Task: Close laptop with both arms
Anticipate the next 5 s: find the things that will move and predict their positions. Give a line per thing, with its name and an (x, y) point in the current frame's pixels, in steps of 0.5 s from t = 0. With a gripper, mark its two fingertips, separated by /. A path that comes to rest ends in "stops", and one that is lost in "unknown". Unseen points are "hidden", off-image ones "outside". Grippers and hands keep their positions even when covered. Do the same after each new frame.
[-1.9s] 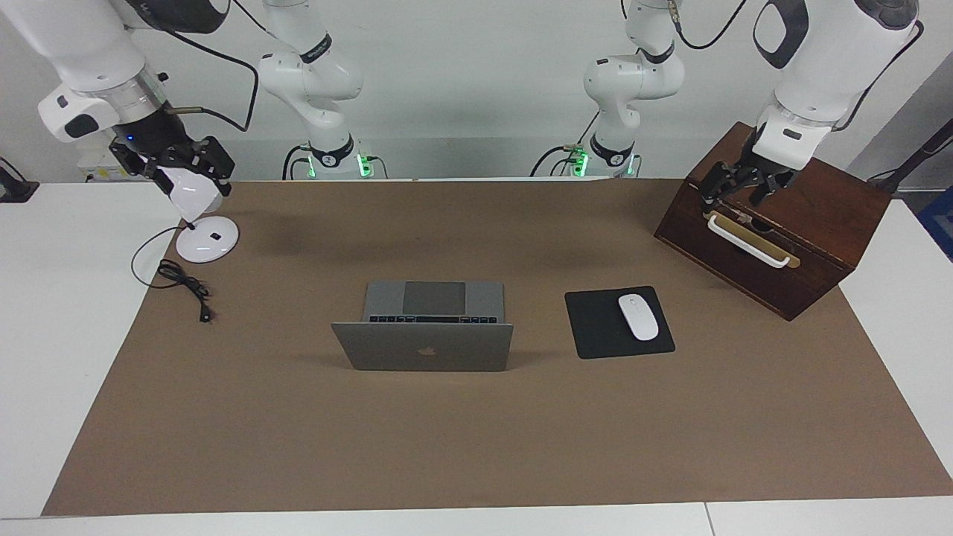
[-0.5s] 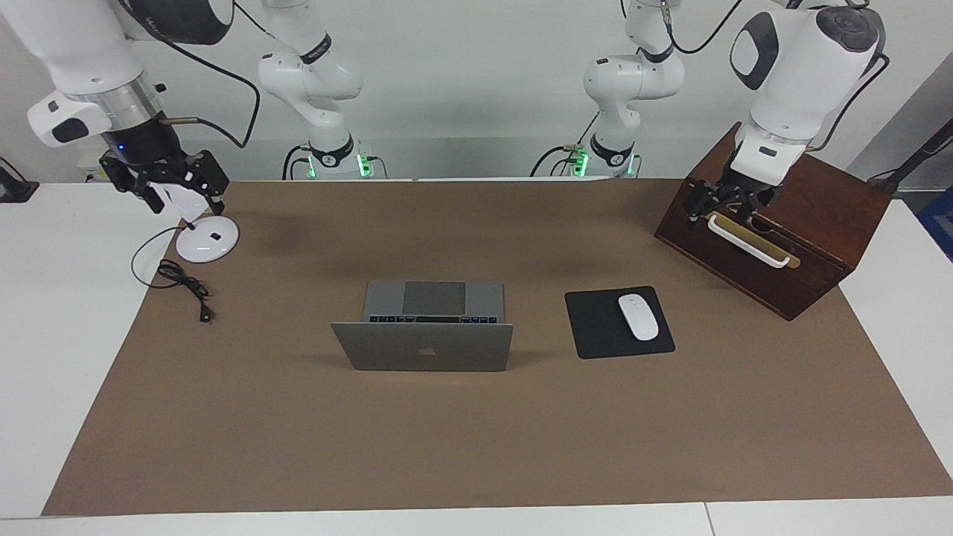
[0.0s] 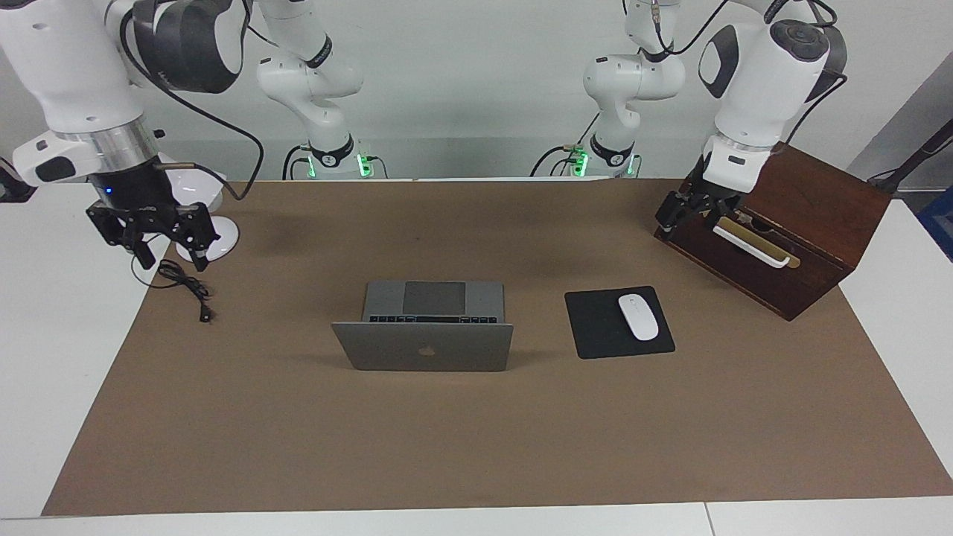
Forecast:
robot's left gripper: (668, 237)/(707, 227) (652, 243)/(667, 217) (614, 247)/(614, 221) (590, 252)/(589, 251) (549, 272)/(548, 271) (523, 285)/(522, 285) (502, 298)/(502, 298) (491, 306)/(490, 306) stops
robot's right gripper: (151, 271)/(200, 273) (203, 339)/(204, 339) (300, 369)/(301, 369) (382, 357)/(382, 357) (405, 360)/(406, 360) (413, 356)/(413, 356) (418, 347)/(419, 347) (423, 334)/(423, 334) (426, 323)/(427, 322) (425, 313)/(425, 313) (425, 305)/(425, 305)

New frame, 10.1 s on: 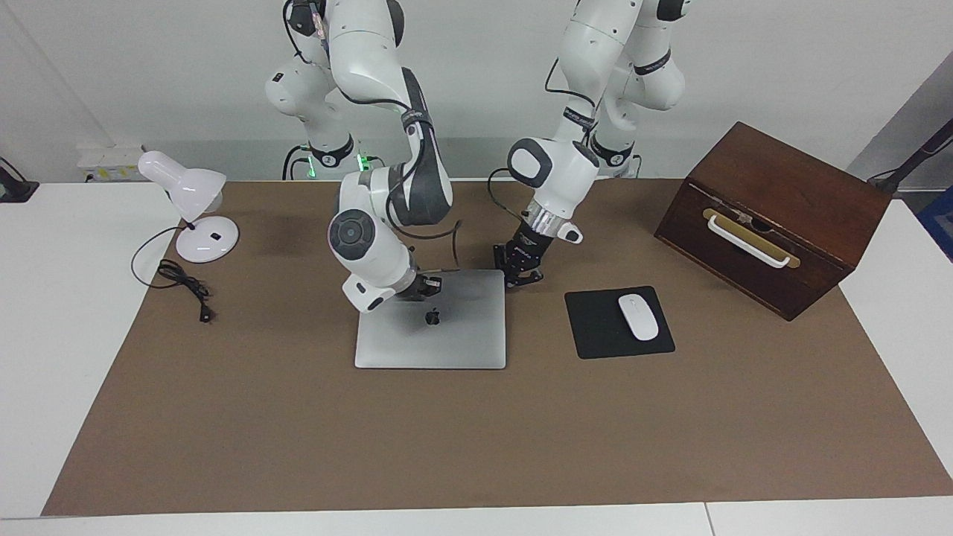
robot's left gripper: (500, 294)/(500, 293) (500, 294)/(500, 293) (509, 295)/(509, 295) (527, 300)/(527, 300) (576, 315)/(576, 315) (642, 331)/(642, 331) (721, 338)/(720, 338) (726, 325)/(726, 325) (727, 258)/(728, 258) (714, 239)/(726, 224) (695, 193)/(733, 182)
robot's right gripper: (422, 296)/(423, 296) (423, 292)/(424, 292) (406, 287)/(406, 287) (348, 274)/(348, 274) (291, 268)/(292, 268) (239, 253)/(248, 252) (176, 234)/(212, 232) (128, 201)/(193, 201) (118, 190)/(180, 193) (130, 185)/(189, 187) (130, 189)/(190, 190)

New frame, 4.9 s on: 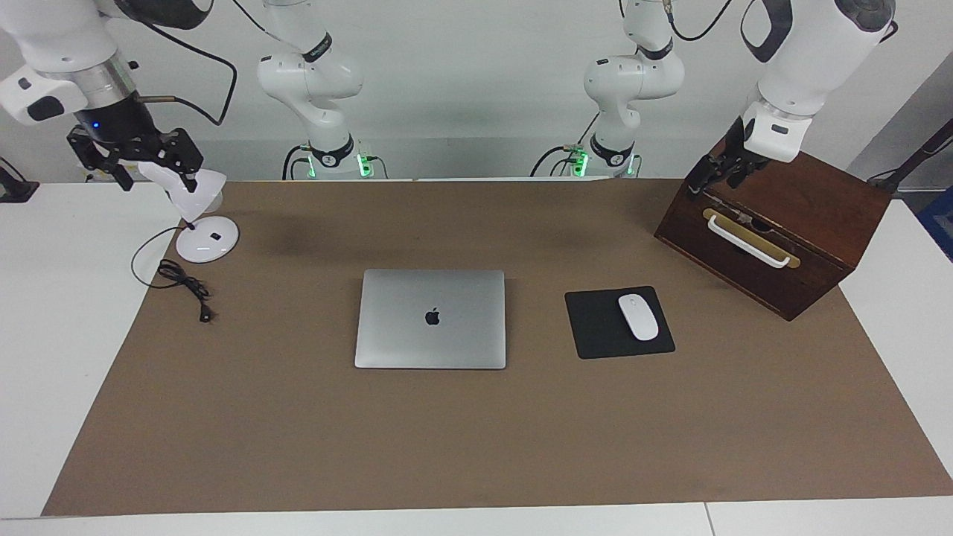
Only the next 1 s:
robot's left gripper: (694, 201)/(730, 187) (695, 187)/(735, 179) (687, 179)/(727, 170)

